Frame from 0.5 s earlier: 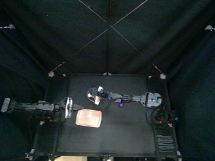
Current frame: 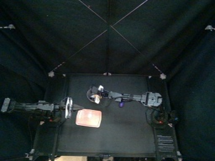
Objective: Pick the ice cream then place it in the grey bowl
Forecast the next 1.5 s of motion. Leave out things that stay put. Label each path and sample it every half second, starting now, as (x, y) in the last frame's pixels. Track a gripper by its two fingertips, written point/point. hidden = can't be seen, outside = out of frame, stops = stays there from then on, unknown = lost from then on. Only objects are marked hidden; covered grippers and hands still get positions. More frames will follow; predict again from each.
right gripper: (91, 99)/(94, 92) (98, 105)/(101, 96) (110, 112)/(111, 103) (122, 115)/(122, 106)

